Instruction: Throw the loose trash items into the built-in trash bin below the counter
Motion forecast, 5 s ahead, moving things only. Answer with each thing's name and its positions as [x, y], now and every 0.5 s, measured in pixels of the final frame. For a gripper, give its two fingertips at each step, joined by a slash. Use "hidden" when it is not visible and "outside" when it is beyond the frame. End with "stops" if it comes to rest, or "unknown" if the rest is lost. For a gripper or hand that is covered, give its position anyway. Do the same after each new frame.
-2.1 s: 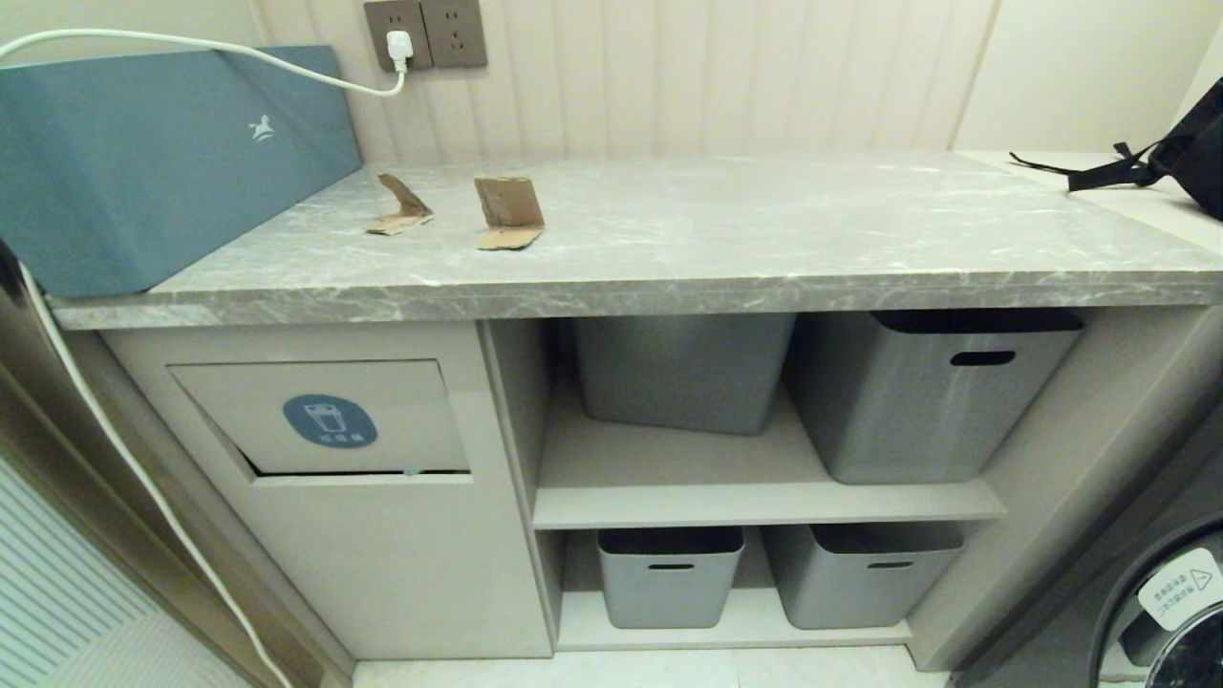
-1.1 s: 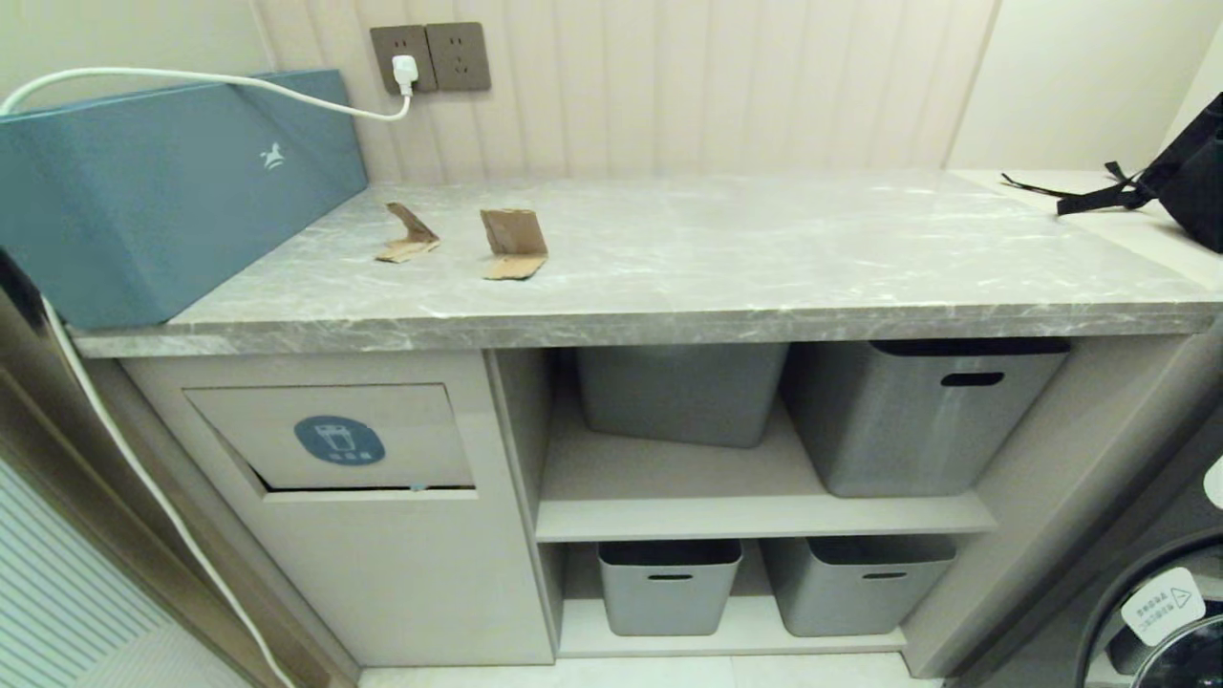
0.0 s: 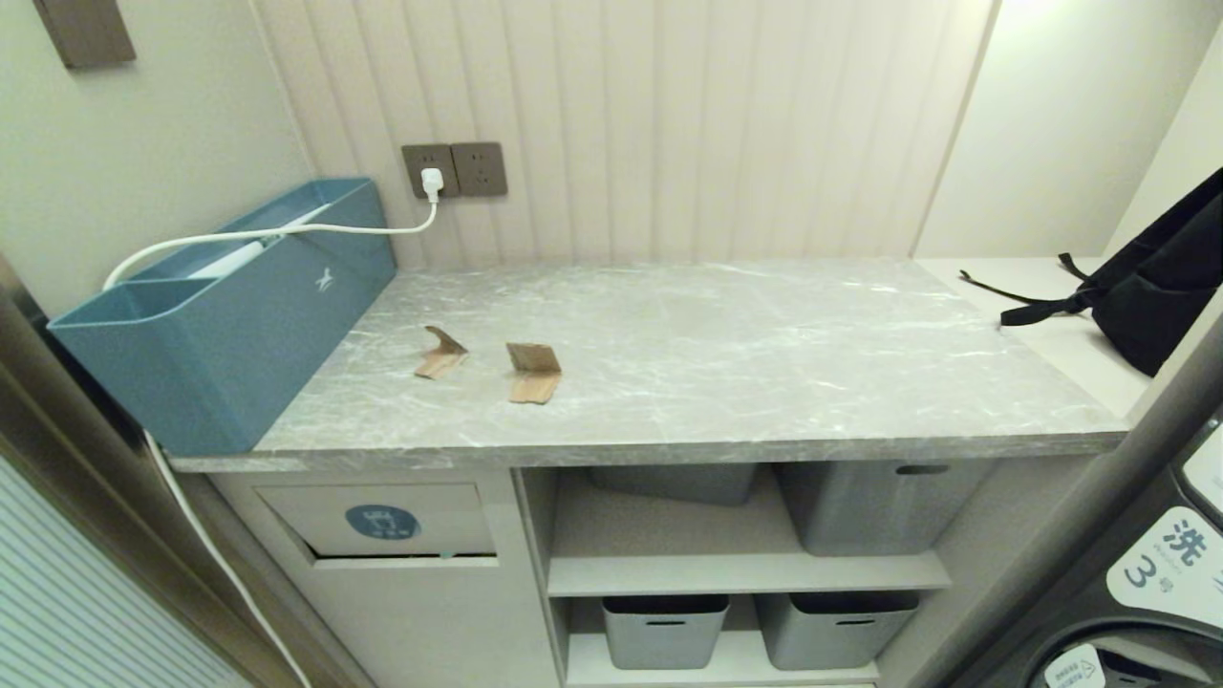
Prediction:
robot's left gripper: outside outside [116, 511]/[119, 512] [406, 388]/[408, 389] [517, 331]/[519, 332] [532, 319]/[565, 328] [524, 331]/[574, 347] [522, 351]/[577, 368] [526, 342]/[582, 359] [541, 345]/[567, 353] [552, 346]/[554, 346]

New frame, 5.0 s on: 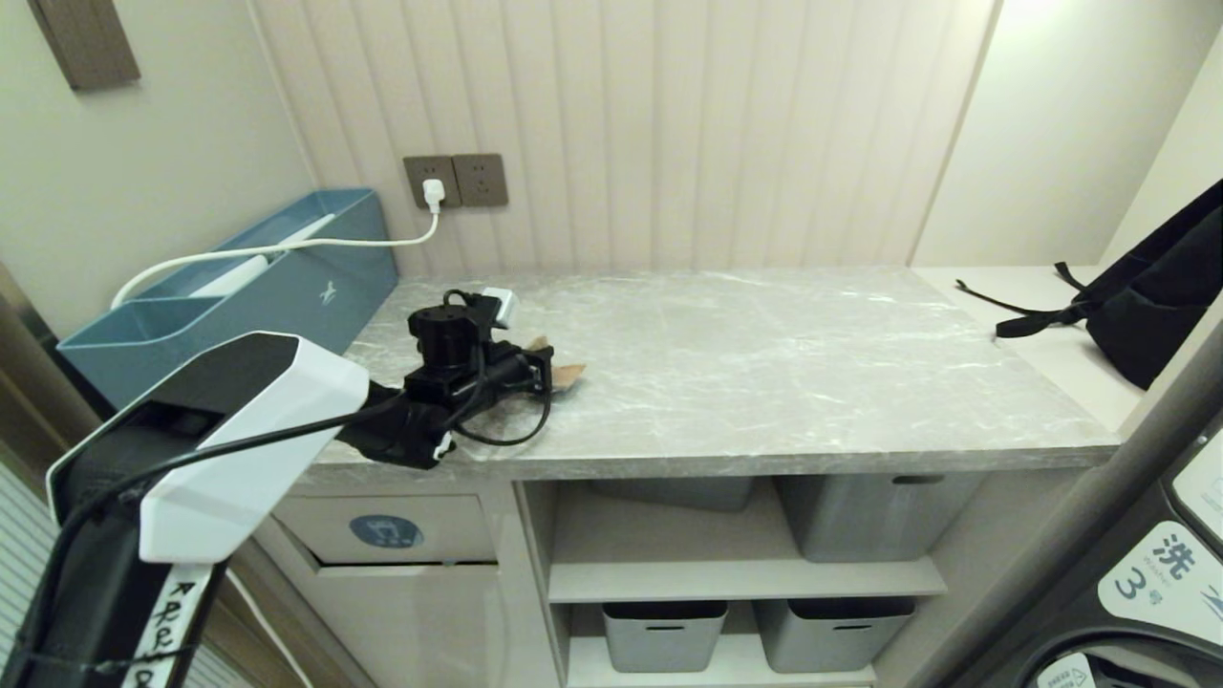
folded brown cardboard piece: [547, 369] [505, 366] [381, 439] [221, 546] [162, 610] [153, 653] [162, 678] [193, 678] [204, 677] [209, 646] [225, 526]
brown and blue cardboard scrap: hidden hidden hidden [445, 367] [445, 366] [445, 365] [439, 343] [425, 293] [408, 237] [391, 175] [378, 132]
trash bin flap with blue label: [382, 529] [382, 529] [382, 529] [382, 529] [382, 529] [382, 528] [374, 514] [355, 480] [333, 439] [310, 396] [294, 367]
robot's left gripper: [552, 346]/[554, 346] [527, 341]/[530, 342] [340, 384]/[344, 384] [196, 504]/[200, 503] [188, 565]/[192, 566] [165, 642]/[170, 643] [190, 673]/[194, 673] [214, 644]/[218, 644] [219, 644]/[224, 645] [218, 623]/[223, 623] [245, 476]/[248, 475]

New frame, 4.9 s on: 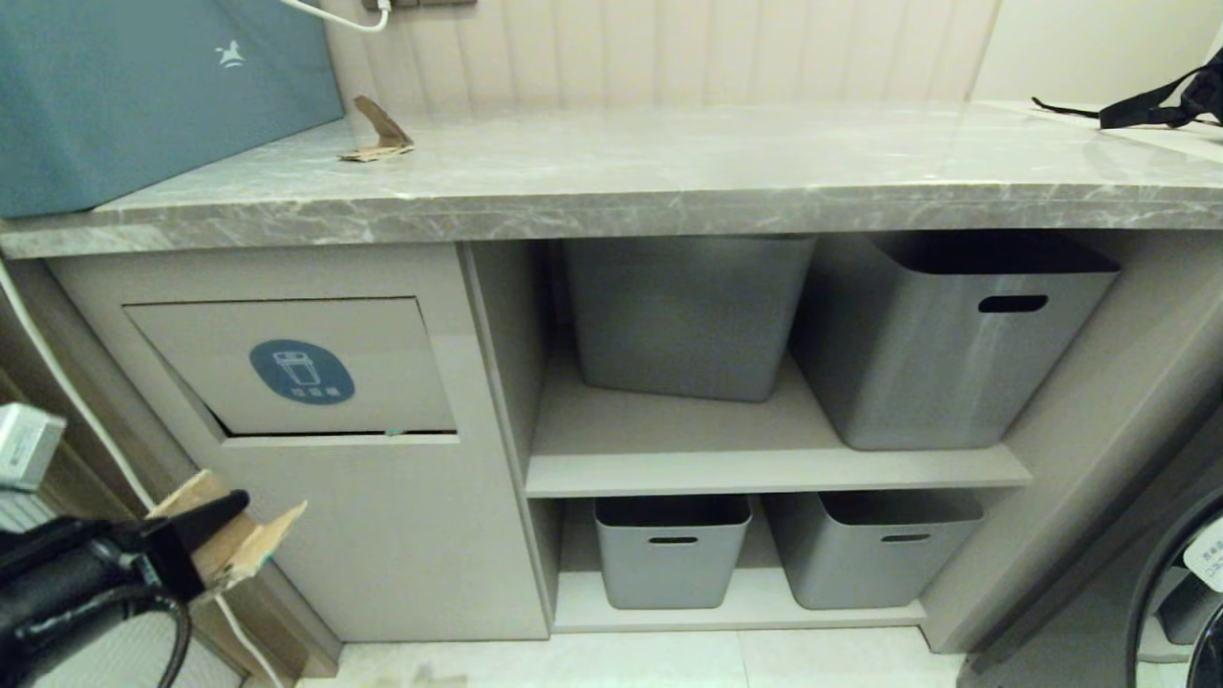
folded brown cardboard piece: [222, 531] [247, 489] [273, 447] [267, 426] [289, 392] [298, 378] hidden hidden hidden hidden hidden
trash bin flap with blue label: [294, 367] [294, 367] [294, 367] [295, 366] [302, 352] [305, 340] [307, 337] [304, 345] [298, 360] stops
robot's left gripper: [238, 490]/[242, 489] [287, 440]/[291, 439] [277, 426]/[280, 426] [262, 403]/[265, 402] [282, 373]/[285, 373] [295, 364]/[298, 364] [292, 363]/[325, 357] [278, 378]/[333, 367] [253, 398]/[282, 390] [191, 396]/[193, 396] [107, 358]/[110, 358]

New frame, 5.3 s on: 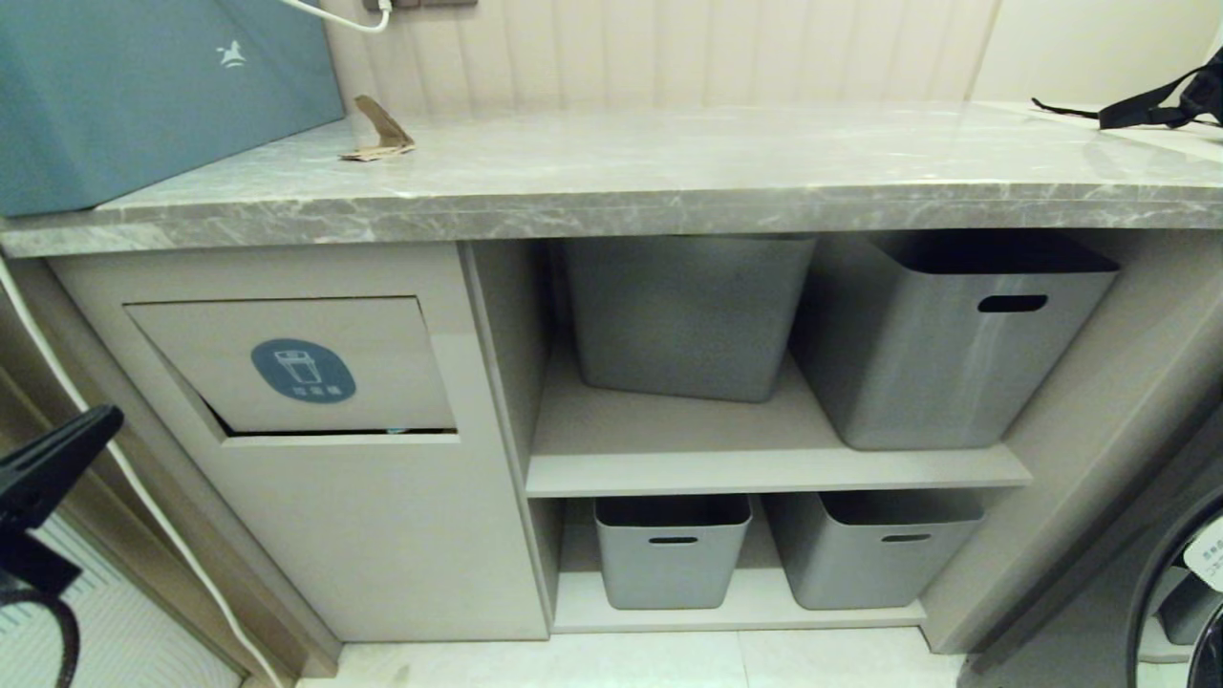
brown and blue cardboard scrap: [378, 132] [387, 154] [407, 227] [422, 281] [438, 335] [444, 363] stops
trash bin flap with blue label: [294, 367] [304, 382] [331, 432] [350, 470] [370, 507] [381, 527] stops
robot's left gripper: [115, 406]/[118, 407] [99, 513]/[102, 514] [81, 566]/[84, 567] [97, 572]/[101, 574] [113, 463]/[116, 464] [208, 370]/[211, 370] [343, 374]/[345, 374] [424, 354]/[429, 354] [433, 330]/[477, 329] [431, 324]/[490, 318] [422, 335]/[487, 328]

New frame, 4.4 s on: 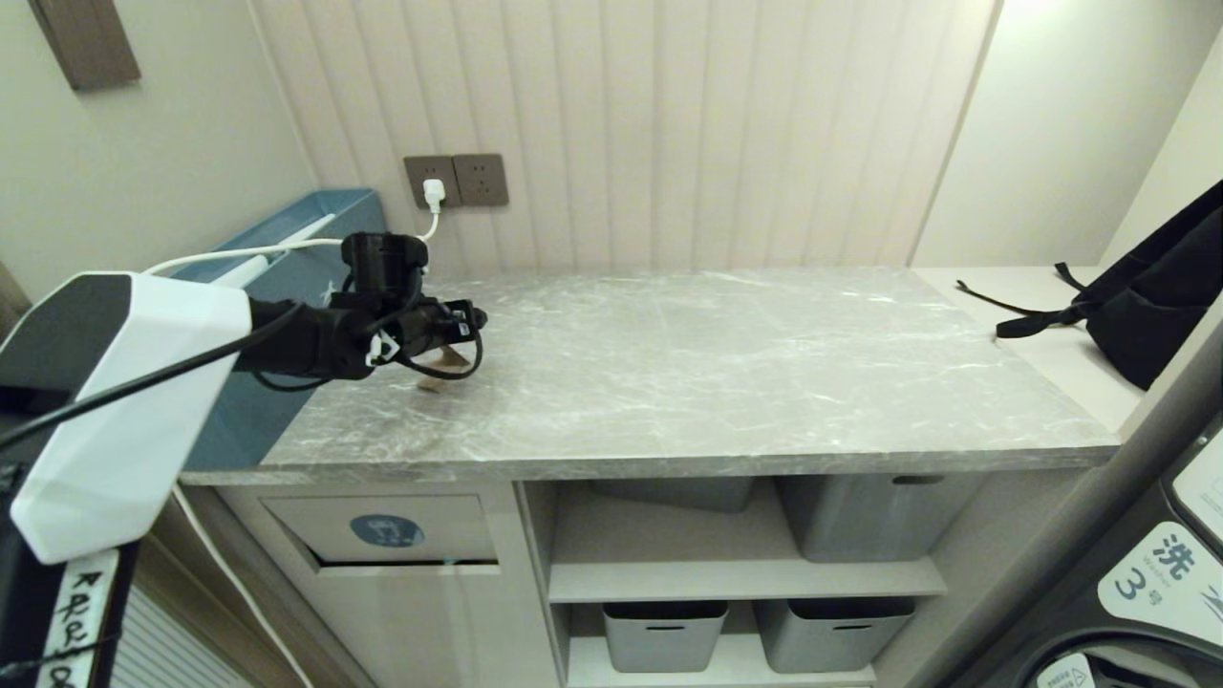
brown and blue cardboard scrap: [445, 367] [445, 367] hidden hidden hidden hidden hidden hidden [385, 366] [224, 517] [180, 642]
robot's left gripper: [433, 320]/[489, 313] [423, 338]/[487, 331] [424, 327]/[491, 320] [397, 330]/[472, 323] [430, 340]/[500, 331] [431, 344]/[495, 335] [466, 341]/[473, 340] [472, 339]/[473, 339] [423, 368]/[426, 368] [277, 503]/[280, 504] [250, 616]/[253, 617]

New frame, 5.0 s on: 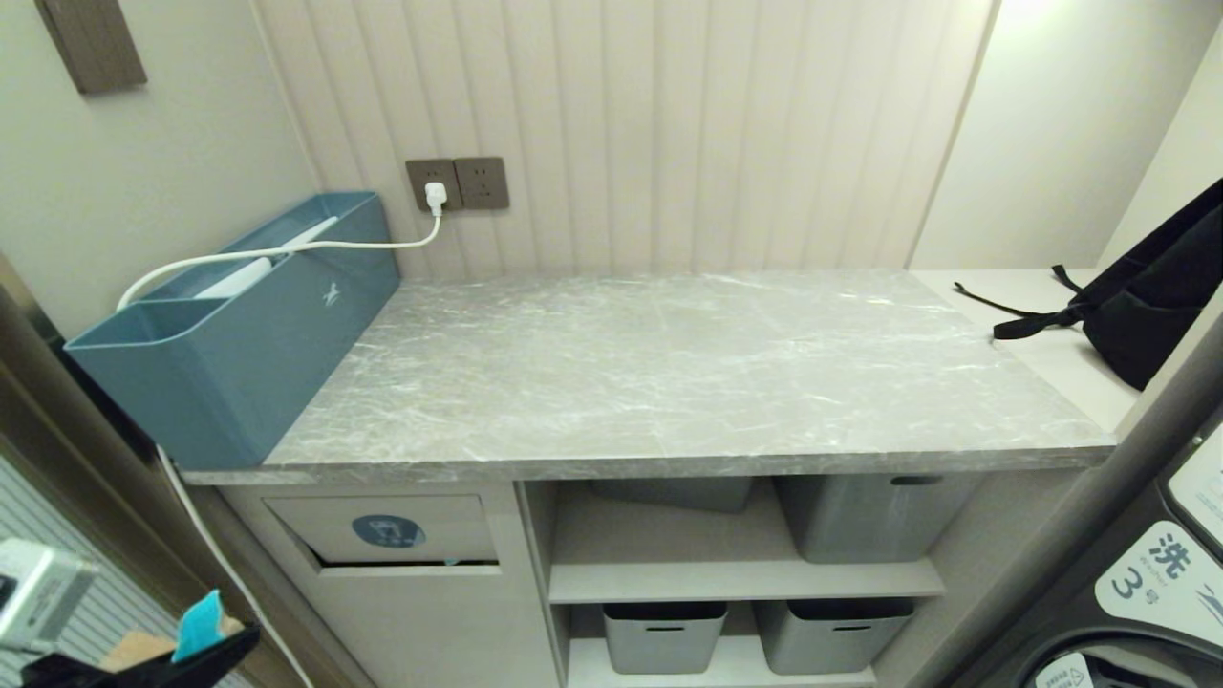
brown and blue cardboard scrap: [180, 642] [197, 630] [215, 613] [226, 593] [232, 578] [235, 554] [231, 483] [239, 443] [205, 455] [238, 427] [266, 398]
trash bin flap with blue label: [382, 529] [372, 510] [360, 485] [337, 444] [314, 404] [296, 371] [294, 367] [294, 367] [294, 367] [294, 367] [299, 357]
robot's left gripper: [250, 616]/[253, 617] [269, 615]/[272, 616] [263, 592]/[266, 592] [266, 616]/[269, 616] [275, 573]/[278, 572] [277, 558]/[279, 557] [270, 477]/[273, 477] [279, 439]/[282, 438] [240, 454]/[242, 453] [274, 421]/[276, 420] [293, 387]/[295, 387]

